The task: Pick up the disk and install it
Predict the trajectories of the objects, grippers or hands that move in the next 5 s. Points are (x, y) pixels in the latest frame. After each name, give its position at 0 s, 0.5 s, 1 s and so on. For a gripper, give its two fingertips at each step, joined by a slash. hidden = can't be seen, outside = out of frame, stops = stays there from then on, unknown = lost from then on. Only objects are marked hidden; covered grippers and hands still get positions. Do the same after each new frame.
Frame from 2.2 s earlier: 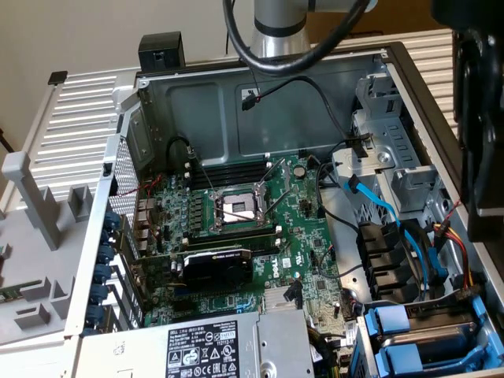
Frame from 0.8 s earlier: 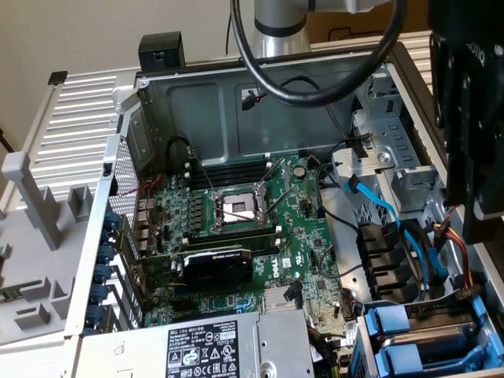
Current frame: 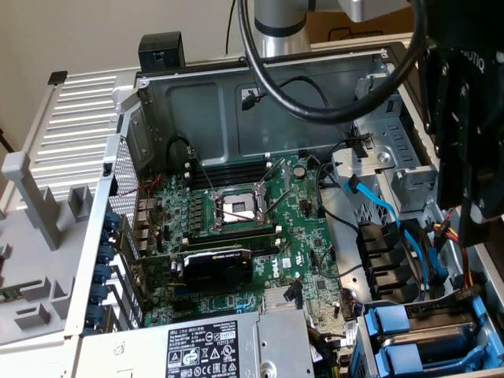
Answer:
black robot gripper: (448, 208)/(473, 245) (449, 214)/(474, 252) (450, 219)/(475, 258) (451, 224)/(476, 265) (451, 228)/(477, 269) (451, 232)/(478, 272) (451, 235)/(480, 276) (456, 239)/(486, 284) (462, 245)/(492, 293) (466, 251)/(496, 301) (468, 252)/(498, 303)

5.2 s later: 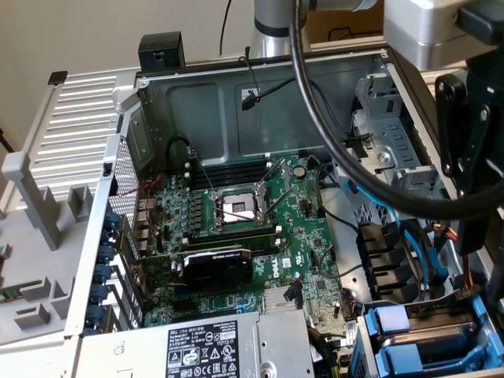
black robot gripper: (469, 253)/(499, 304) (462, 246)/(492, 296) (456, 240)/(486, 288) (451, 234)/(481, 281) (451, 231)/(482, 278) (452, 228)/(484, 274) (460, 235)/(493, 283) (466, 246)/(499, 295) (469, 261)/(502, 310) (468, 266)/(502, 316) (465, 271)/(499, 321)

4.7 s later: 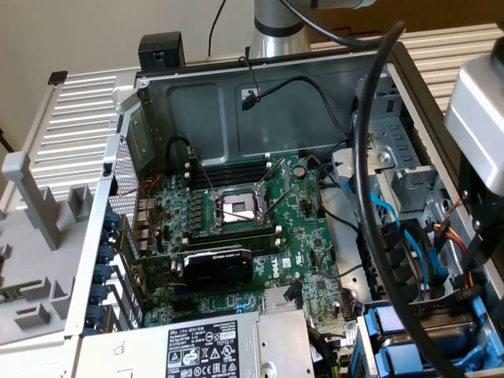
black robot gripper: (468, 269)/(502, 319) (463, 272)/(497, 322) (460, 274)/(492, 325) (457, 276)/(489, 326) (455, 277)/(487, 326) (454, 277)/(485, 326) (452, 277)/(482, 325) (450, 278)/(480, 326) (449, 280)/(478, 328) (446, 279)/(474, 326) (444, 277)/(471, 324)

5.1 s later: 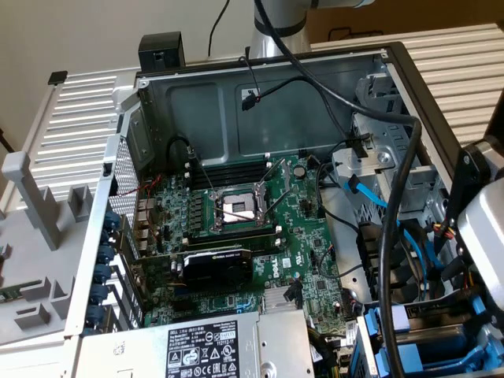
black robot gripper: (443, 276)/(470, 324) (442, 275)/(468, 322) (440, 276)/(466, 322) (439, 276)/(464, 322) (437, 277)/(462, 323) (436, 277)/(460, 322) (435, 276)/(458, 321) stops

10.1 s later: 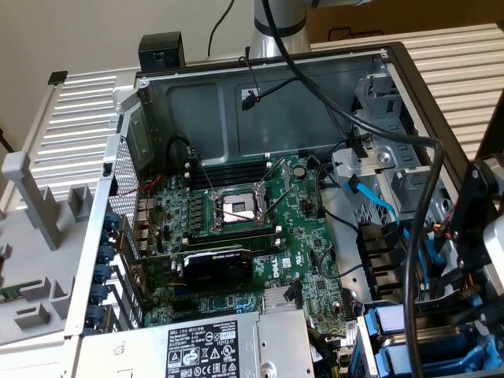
black robot gripper: (439, 283)/(454, 321) (438, 282)/(454, 319) (439, 284)/(452, 316) (441, 288)/(450, 311) (441, 288)/(450, 311) (441, 289)/(449, 311) stops

